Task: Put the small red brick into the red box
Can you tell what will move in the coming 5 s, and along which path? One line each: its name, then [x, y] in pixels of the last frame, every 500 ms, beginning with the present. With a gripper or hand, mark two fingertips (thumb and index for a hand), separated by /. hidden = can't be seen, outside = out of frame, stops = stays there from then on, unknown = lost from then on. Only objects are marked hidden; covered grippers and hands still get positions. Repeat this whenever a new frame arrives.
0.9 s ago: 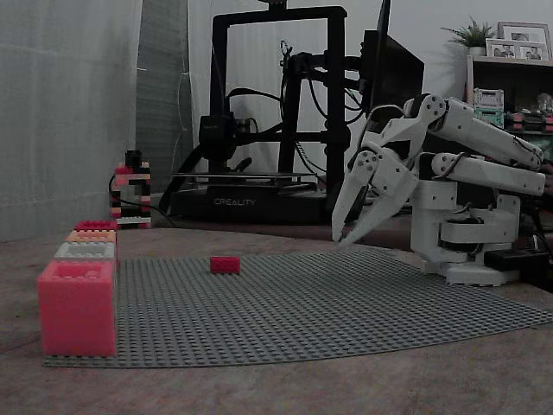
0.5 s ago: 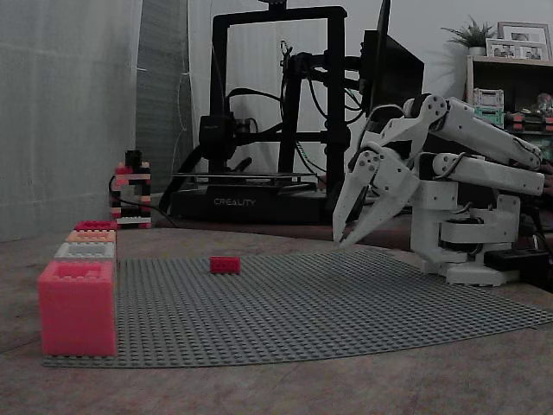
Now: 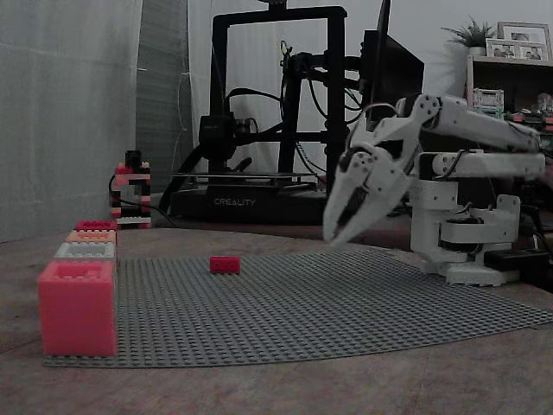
small red brick: [225, 265] [225, 265] [225, 265] [225, 265] [224, 265] [222, 264] [220, 264] [209, 258] [162, 231] [114, 205] hidden
human hand: outside [530, 160]/[528, 151] [522, 153]/[523, 141] [517, 148]/[518, 136] [513, 145]/[514, 133] [512, 145]/[513, 133] [511, 145]/[512, 134] [509, 145]/[510, 134] [505, 146]/[506, 134] [500, 147]/[502, 135] [499, 148]/[500, 136]
gripper: [331, 245]/[331, 245] [265, 202]/[265, 202] [258, 221]/[254, 220] [247, 239]/[236, 241] [235, 250]/[221, 253] [234, 264]/[220, 267] [230, 265]/[224, 266] [213, 258]/[210, 258] [146, 199]/[142, 196] [109, 205]/[106, 201] [100, 208]/[95, 201]

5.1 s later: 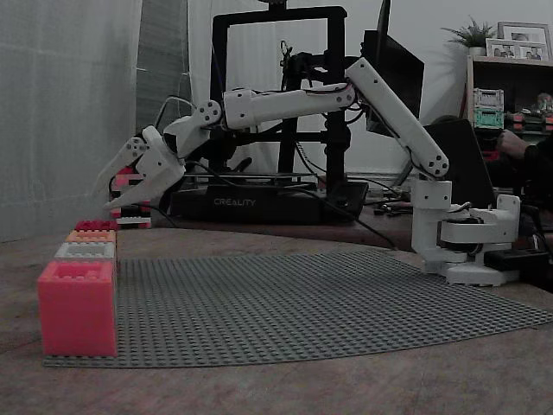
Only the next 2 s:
human hand: [499, 148]/[500, 137] [502, 145]/[503, 133] [531, 149]/[530, 138] outside outside
gripper: [100, 208]/[94, 201] [104, 211]/[104, 211] [165, 176]/[165, 176] [286, 225]/[286, 225] [326, 236]/[326, 236]

